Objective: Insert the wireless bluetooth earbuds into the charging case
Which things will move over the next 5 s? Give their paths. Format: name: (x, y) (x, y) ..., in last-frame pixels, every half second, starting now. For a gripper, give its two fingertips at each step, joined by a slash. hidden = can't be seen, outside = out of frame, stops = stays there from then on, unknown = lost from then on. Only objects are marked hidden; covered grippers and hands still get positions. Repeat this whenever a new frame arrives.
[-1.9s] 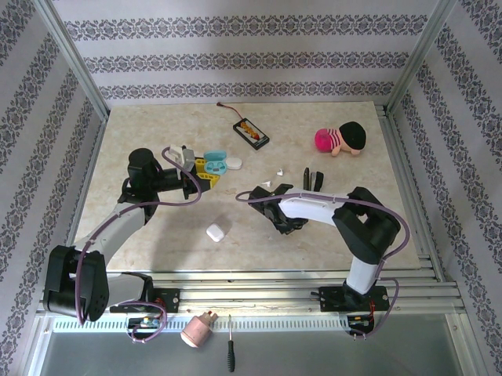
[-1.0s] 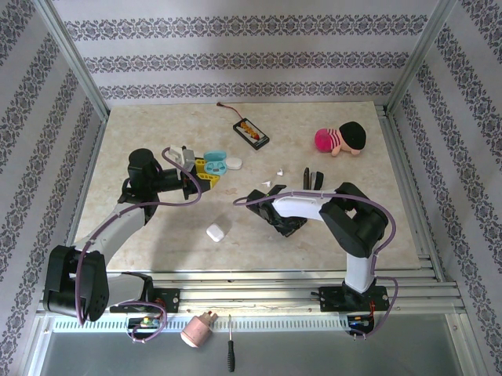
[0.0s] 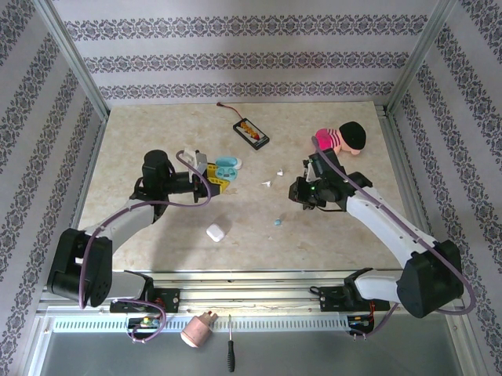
blue charging case: (227, 168) (236, 170) (238, 173) (238, 176) (239, 177) (239, 177) (237, 176) (236, 175) stops
robot's left gripper: (227, 174)/(228, 182) (236, 175)/(237, 183) (239, 179)/(239, 187) (238, 181)/(239, 189) (239, 182)/(240, 190) (239, 182)/(240, 190) (235, 178)/(236, 186) (235, 179)/(236, 188) (236, 177)/(236, 186) stops
robot's right gripper: (291, 195)/(293, 196) (270, 186)/(272, 187) (246, 178)/(248, 177) (245, 180)/(246, 179) (244, 182)/(247, 181) (244, 184)/(255, 179) (270, 200)/(281, 199) (276, 214)/(288, 217) (274, 218)/(285, 221) (269, 220)/(280, 223) (274, 210)/(285, 212)

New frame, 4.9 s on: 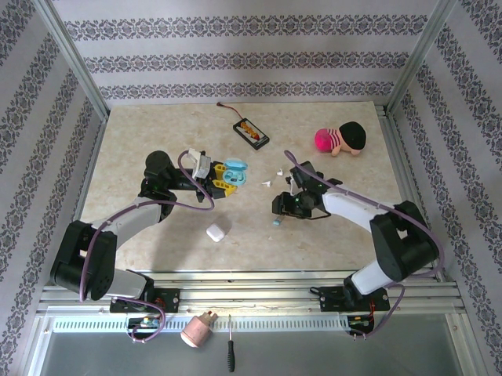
blue charging case: (235, 172) (235, 172) (220, 166) (211, 164) (207, 162) (207, 162) (207, 162) (207, 162) (212, 160) (217, 157) (220, 160)
blue earbud: (238, 177) (238, 177) (225, 171) (216, 167) (212, 166) (212, 166) (212, 166) (212, 166) (217, 163) (222, 160) hidden
robot's left gripper: (237, 175)/(236, 185) (237, 176)/(236, 185) (227, 172)/(227, 181) (209, 165)/(211, 174) (208, 166)/(211, 174) (208, 166)/(211, 174) (208, 166)/(211, 174) (208, 166)/(211, 174) (209, 159)/(213, 167) (218, 160)/(222, 168) (221, 162)/(224, 170)
robot's right gripper: (274, 211)/(286, 213) (270, 217)/(280, 219) (271, 220)/(282, 218) (270, 223)/(276, 218) (270, 225)/(274, 219) (272, 225)/(276, 220) (277, 222)/(280, 218) (279, 220)/(282, 218) (269, 194)/(273, 193) (239, 168)/(242, 168) (218, 158)/(221, 158)

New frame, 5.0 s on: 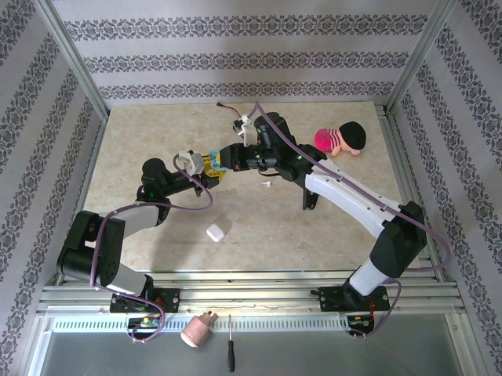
blue charging case: (220, 160) (220, 159) (219, 158) (219, 158) (220, 160) (222, 161) (222, 161) (221, 161) (234, 164) (247, 167) (259, 168)
robot's left gripper: (221, 162)/(224, 170) (221, 162)/(224, 169) (220, 161)/(224, 168) (220, 161)/(224, 168) (221, 162)/(225, 170) (222, 163)/(225, 171) (222, 161)/(225, 169) (222, 159)/(225, 166) (219, 154)/(228, 175) (211, 167)/(224, 192) (191, 166)/(212, 183)
robot's right gripper: (218, 158)/(221, 158) (216, 160)/(219, 160) (214, 162)/(216, 162) (211, 161)/(220, 160) (217, 148)/(235, 146) (219, 149)/(239, 147) (225, 156)/(242, 160) (222, 154)/(226, 160) (232, 156)/(235, 159) (255, 158)/(258, 160) (257, 160)/(268, 165)

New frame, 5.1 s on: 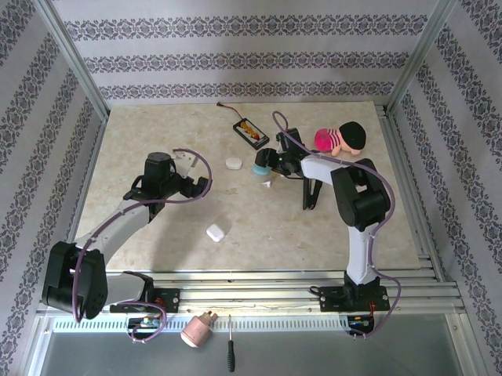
white charging case: (215, 233) (215, 233) hidden hidden hidden (242, 193) hidden hidden hidden (242, 173) (242, 179)
robot's left gripper: (185, 165)/(208, 179) (178, 178)/(203, 178) (177, 186)/(201, 179) (174, 191)/(198, 183) (173, 190)/(198, 182) (190, 179)/(212, 170) (233, 193)/(243, 188) (239, 191)/(243, 189) (240, 186)/(242, 186) (241, 174)/(242, 178) (246, 183)/(247, 188)
robot's right gripper: (258, 160)/(272, 165) (238, 195)/(256, 184) (220, 245)/(233, 224) (211, 240)/(221, 224) (220, 234)/(225, 226) (243, 209)/(247, 200) (244, 193)/(248, 183) (243, 193)/(246, 183) (246, 194)/(254, 172) (252, 185)/(262, 166) (255, 169)/(264, 156)

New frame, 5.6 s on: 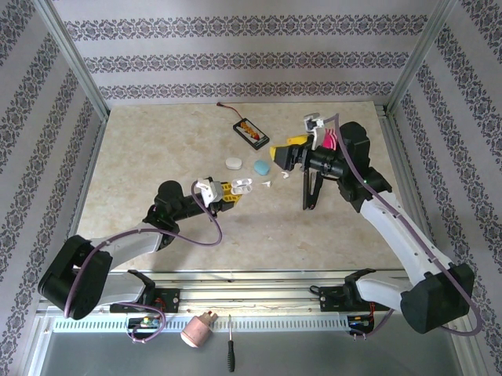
robot's right gripper: (272, 148)/(286, 142) (283, 167)/(294, 172) (271, 180)/(279, 183) (268, 181)/(274, 183) (268, 181)/(271, 182) (272, 176)/(275, 177) (264, 175)/(267, 173) (250, 184)/(253, 180) (245, 183)/(247, 179) (241, 184)/(243, 180) (240, 187)/(245, 179)

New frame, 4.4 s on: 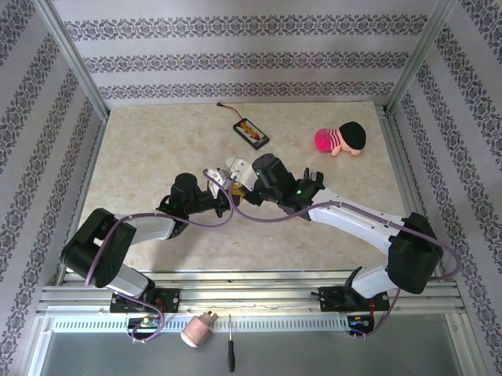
white charging case: hidden hidden (246, 180) (245, 180) (241, 186) stops
white earbud: hidden hidden (247, 182) (246, 183) (244, 188) stops
white earbud: hidden hidden hidden hidden (285, 175) hidden hidden hidden hidden hidden (280, 192)
robot's right gripper: (241, 183)/(243, 180) (241, 186)/(244, 180) (247, 187)/(258, 171) (262, 168)/(279, 161) (284, 171)/(295, 174) (285, 174)/(292, 176) (285, 175)/(290, 177) (284, 176)/(288, 177) (277, 199)/(282, 199) (275, 196)/(286, 196) (282, 189)/(292, 192)

